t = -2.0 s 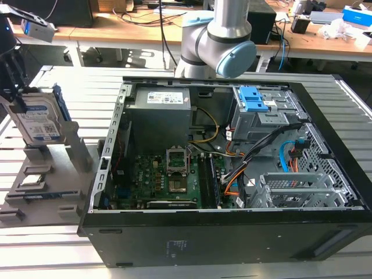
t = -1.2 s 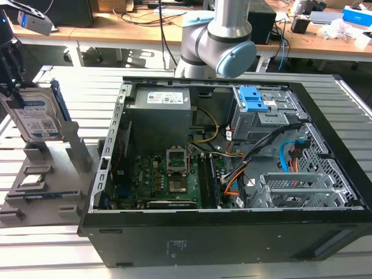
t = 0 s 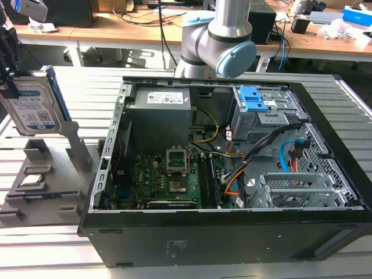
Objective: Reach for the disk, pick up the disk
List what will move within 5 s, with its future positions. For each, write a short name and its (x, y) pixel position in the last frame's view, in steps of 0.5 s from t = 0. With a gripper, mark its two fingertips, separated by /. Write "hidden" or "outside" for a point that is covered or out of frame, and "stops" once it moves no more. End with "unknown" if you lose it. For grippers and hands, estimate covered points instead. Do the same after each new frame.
hard disk in blue caddy: (32, 103) (31, 99) (29, 95) (28, 91) (27, 88) (25, 84) (24, 79) (22, 74) (20, 69) (17, 62) (14, 56)
gripper: (16, 82)/(10, 90) (13, 76)/(7, 84) (10, 72)/(4, 80) (8, 68)/(2, 76) (6, 63)/outside (3, 58)/outside (1, 53)/outside outside outside outside outside

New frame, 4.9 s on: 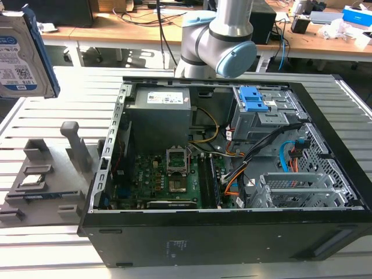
hard disk in blue caddy: (14, 56) (12, 53) (10, 48) (9, 43) (7, 38) (6, 34) (6, 33) (6, 32) (10, 32) (21, 32) (32, 33)

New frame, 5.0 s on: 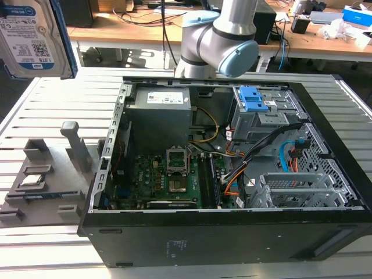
hard disk in blue caddy: (32, 33) (43, 33) (54, 34) (65, 34) (75, 35) (85, 35) (94, 35) (103, 36) (113, 36) (122, 36) (132, 37)
gripper: outside outside/(8, 4) outside/(19, 5) outside/(31, 5) outside/(44, 6) (62, 0)/(57, 6) (72, 1)/(68, 7) (84, 1)/(80, 7) (97, 2)/(94, 8) (106, 2)/(104, 8) (117, 3)/(115, 9)

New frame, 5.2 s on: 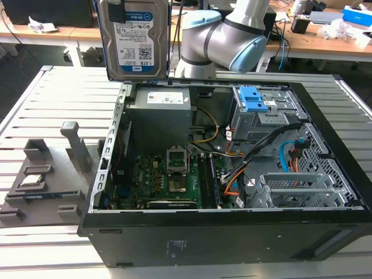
hard disk in blue caddy: (134, 37) (144, 37) (154, 37) (167, 37) (181, 38) (191, 38) (201, 39) (212, 39) (221, 39) (231, 39) (238, 39)
gripper: (121, 3)/(119, 9) (130, 3)/(129, 9) (141, 4)/(141, 10) (154, 5)/(154, 11) (167, 5)/(168, 11) (179, 6)/(180, 12) (188, 6)/(190, 12) (201, 7)/(203, 13) (212, 7)/(215, 14) (220, 8)/(224, 14) (229, 8)/(233, 15)

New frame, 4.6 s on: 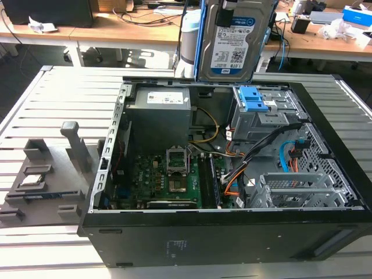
hard disk in blue caddy: (233, 40) (239, 39) (246, 39) (253, 39) (258, 39) (263, 38) (269, 38) (272, 38) (273, 39) (274, 41) (276, 43)
gripper: (222, 8)/(225, 14) (231, 9)/(236, 15) (239, 9)/(244, 15) (241, 7)/(245, 14) (246, 7)/(250, 14) (255, 7)/(259, 14) (264, 8)/(269, 15) (264, 8)/(269, 15) (265, 9)/(270, 16) (267, 10)/(271, 18) (268, 12)/(273, 19)

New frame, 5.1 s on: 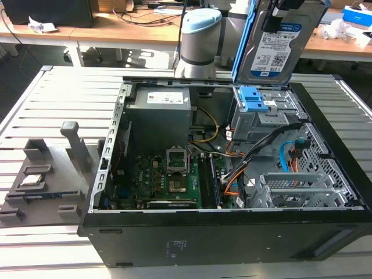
hard disk in blue caddy: (276, 43) (277, 45) (278, 46) (280, 48) (281, 49) (282, 52) (284, 54) (285, 55) (286, 57) (287, 58) (288, 60)
gripper: (268, 12)/(273, 20) (269, 13)/(274, 21) (270, 14)/(275, 22) (271, 16)/(276, 24) (272, 17)/(278, 26) (274, 19)/(279, 27) (275, 21)/(281, 29) (276, 22)/(282, 31) (277, 23)/(283, 32) (279, 25)/(285, 34) (280, 26)/(286, 35)

